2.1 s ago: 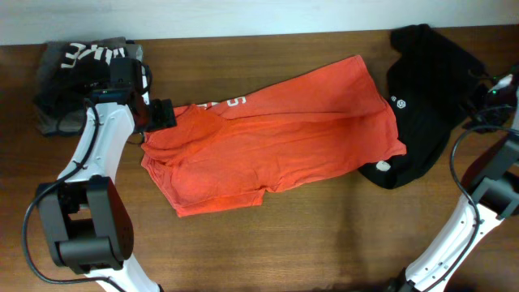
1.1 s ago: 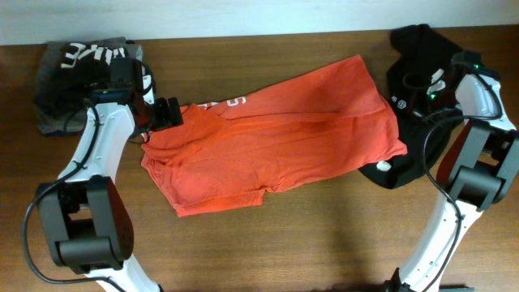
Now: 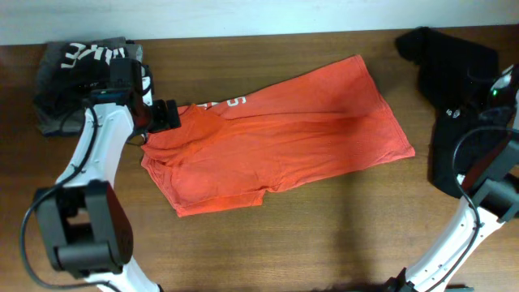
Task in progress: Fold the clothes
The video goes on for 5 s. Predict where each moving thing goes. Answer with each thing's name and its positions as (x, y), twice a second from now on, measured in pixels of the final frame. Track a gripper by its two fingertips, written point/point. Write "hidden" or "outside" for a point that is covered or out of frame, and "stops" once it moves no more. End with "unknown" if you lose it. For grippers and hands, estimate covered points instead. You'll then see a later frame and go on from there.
robot's left gripper: (140, 129)/(176, 119) (146, 143)/(188, 134) (179, 192)/(220, 186) (179, 221)/(217, 208) (176, 219)/(211, 206) (189, 214)/(199, 210) (198, 158)/(199, 157) (187, 200)/(209, 197) (187, 202)/(210, 199) (189, 212)/(211, 210) (200, 202)/(206, 201)
robot's right gripper: (458, 106)/(472, 117) (426, 91)/(442, 101) (397, 97)/(415, 104) (390, 112)/(407, 118) (383, 114)/(400, 119) (383, 114)/(400, 119) (381, 118)/(399, 123) (380, 126)/(397, 130) stops

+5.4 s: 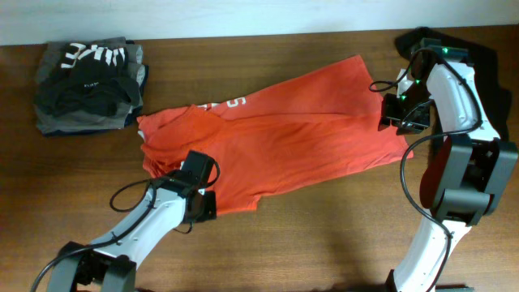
red-orange T-shirt: (274, 140) (278, 138) (283, 133) stops
robot's left gripper: (200, 213)/(200, 213) (202, 159)/(202, 159) (194, 145)/(209, 143) (179, 156)/(200, 154) (185, 164)/(203, 162) (184, 160)/(202, 157) (188, 157)/(195, 155) (188, 166)/(188, 166) (183, 158)/(183, 158) stops
robot's right gripper: (379, 129)/(396, 133) (379, 129)/(396, 133) (379, 129)/(396, 133) (379, 129)/(396, 133) (379, 129)/(396, 133) (379, 129)/(396, 133) (379, 129)/(396, 133) (379, 129)/(396, 133) (374, 125)/(390, 129) (368, 118)/(383, 124) (412, 109)/(431, 118)

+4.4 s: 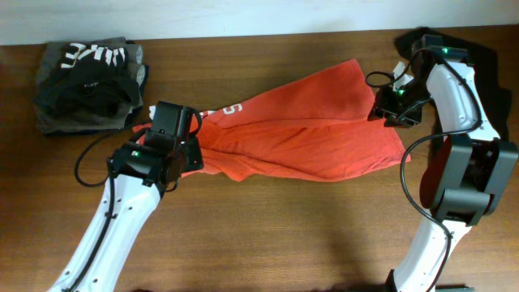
red-orange T-shirt: (284, 133) (284, 134) (284, 134) (284, 136) (284, 136) (284, 136) (284, 136) (282, 136) (282, 138) (290, 147) (295, 152)
robot's left gripper: (183, 154)/(183, 154) (184, 156)/(184, 156) (188, 167)/(188, 167) (189, 171)/(189, 171) (194, 171)/(194, 171) (194, 170)/(194, 170) (194, 168)/(194, 168) (195, 156)/(195, 156) (196, 164)/(196, 164) (175, 171)/(175, 171) (155, 175)/(155, 175)
robot's right gripper: (368, 118)/(383, 124) (403, 107)/(420, 115) (417, 132)/(438, 141) (397, 145)/(415, 152) (401, 146)/(419, 154) (394, 155)/(411, 163) (403, 158)/(403, 158) (393, 155)/(393, 155) (399, 153)/(400, 153) (425, 160)/(425, 160) (448, 165)/(448, 165)

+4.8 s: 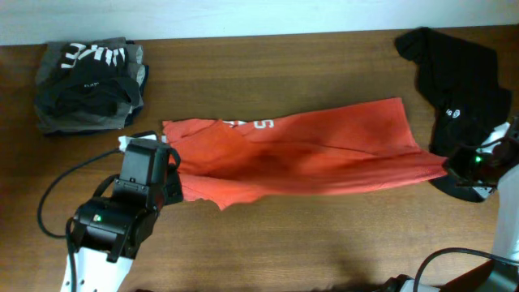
red-orange T-shirt: (296, 153) (292, 149) (289, 147) (285, 148) (285, 148) (285, 148) (285, 148) (285, 148) (288, 150) (302, 151) (303, 151)
robot's left gripper: (158, 176)/(158, 176) (156, 165)/(156, 165) (137, 149)/(137, 149) (146, 151)/(146, 151) (145, 150)/(154, 146) (128, 146)/(161, 134) (135, 140)/(171, 132) stops
robot's right gripper: (449, 168)/(449, 168) (449, 157)/(449, 157) (423, 150)/(423, 150) (413, 143)/(413, 143) (400, 129)/(411, 134) (400, 127)/(427, 136) (395, 134)/(420, 136) (390, 132)/(410, 133) (397, 135)/(398, 135) (434, 123)/(434, 123) (365, 119)/(366, 120)

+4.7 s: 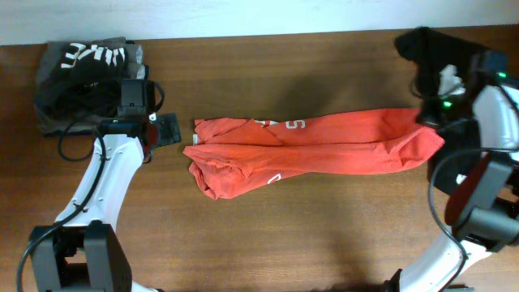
red-orange T-shirt: (310, 150) (299, 151) (289, 153) (278, 154) (278, 154) (277, 154) (279, 153) (279, 153) (266, 155) (253, 157) (245, 152)
robot's left gripper: (135, 138)/(171, 130) (135, 138)/(171, 130) (135, 138)/(171, 130) (135, 138)/(171, 130) (135, 138)/(171, 130) (139, 138)/(174, 130) (173, 157)/(205, 153) (186, 161)/(216, 161) (211, 159)/(212, 159) (179, 167)/(180, 166) (166, 148)/(167, 148)
robot's right gripper: (416, 120)/(416, 120) (343, 122)/(343, 122) (313, 131)/(329, 130) (334, 141)/(349, 140) (324, 158)/(324, 158) (301, 177)/(314, 173) (314, 151)/(340, 148) (318, 149)/(343, 146) (321, 145)/(346, 142) (347, 125)/(347, 125) (322, 142)/(322, 142)

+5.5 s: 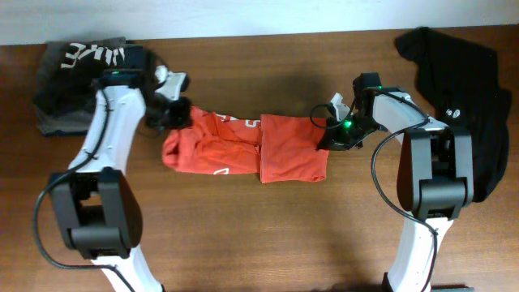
red-orange T-shirt: (247, 146) (275, 145) (283, 149) (285, 144) (285, 142) (285, 143) (288, 146) (290, 150) (292, 152) stops
robot's left gripper: (191, 122)/(192, 122) (259, 117)/(261, 118) (288, 122)/(289, 123) (284, 122)/(317, 134) (218, 72)/(254, 73) (175, 84)/(211, 81) (173, 85)/(210, 83) (172, 85)/(209, 83) (173, 90)/(210, 88) stops
robot's right gripper: (319, 147)/(319, 147) (319, 147)/(319, 147) (319, 147)/(319, 147) (323, 141)/(323, 141) (332, 121)/(337, 123) (284, 144)/(298, 147) (293, 160)/(293, 160) (321, 177)/(324, 178) (319, 146)/(337, 145) (299, 119)/(312, 117) (281, 121)/(293, 121)

